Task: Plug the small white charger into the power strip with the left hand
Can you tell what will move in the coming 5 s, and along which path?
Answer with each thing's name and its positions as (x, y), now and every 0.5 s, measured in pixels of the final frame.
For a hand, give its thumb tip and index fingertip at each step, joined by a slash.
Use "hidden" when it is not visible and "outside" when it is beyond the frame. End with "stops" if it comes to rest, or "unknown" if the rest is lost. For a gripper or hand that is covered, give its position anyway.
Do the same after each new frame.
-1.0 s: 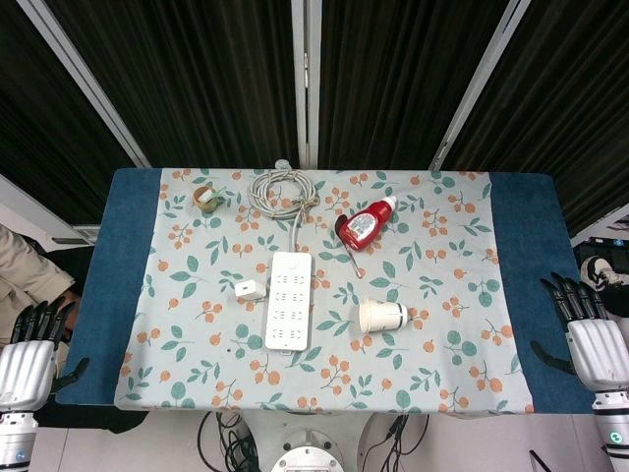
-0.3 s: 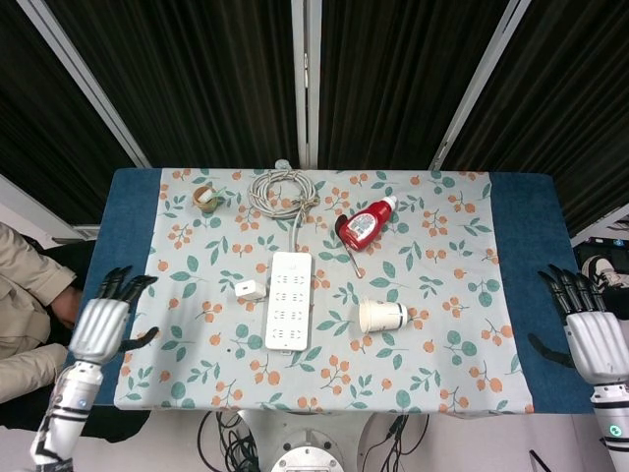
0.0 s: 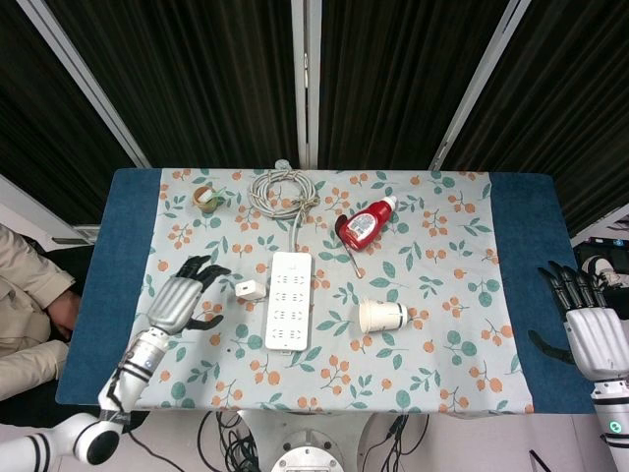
small white charger: (251, 290) (251, 290) (251, 289) (257, 283) (273, 267) (281, 269) (283, 272) (283, 272) stops
left robot hand: (222, 317)/(231, 271) (250, 305)/(254, 273) (250, 300)/(253, 277) (258, 292)/(262, 272) (278, 277)/(283, 258) (285, 278)/(291, 260) (287, 281)/(293, 263) (287, 281)/(293, 263) (286, 280)/(293, 263) (289, 281)/(297, 263) (289, 284)/(302, 263)
right robot hand: (529, 331)/(538, 267) (532, 330)/(541, 266) (532, 330)/(541, 266) (532, 330)/(542, 266) (532, 330)/(542, 266) (532, 328)/(542, 265) (532, 328)/(543, 265) (533, 329)/(544, 265) (535, 330)/(546, 266) (538, 330)/(550, 267) (540, 331)/(553, 268)

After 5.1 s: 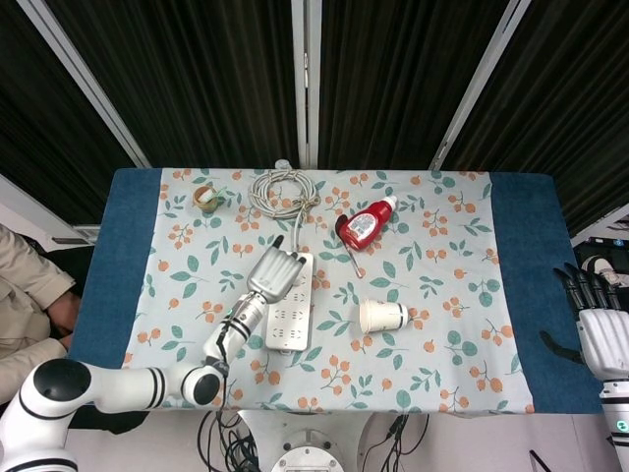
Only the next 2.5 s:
left robot hand: (289, 285)/(303, 263) (291, 287)/(305, 264) (292, 288)/(303, 264) (287, 292)/(304, 259) (259, 280)/(270, 233) (160, 295)/(154, 244)

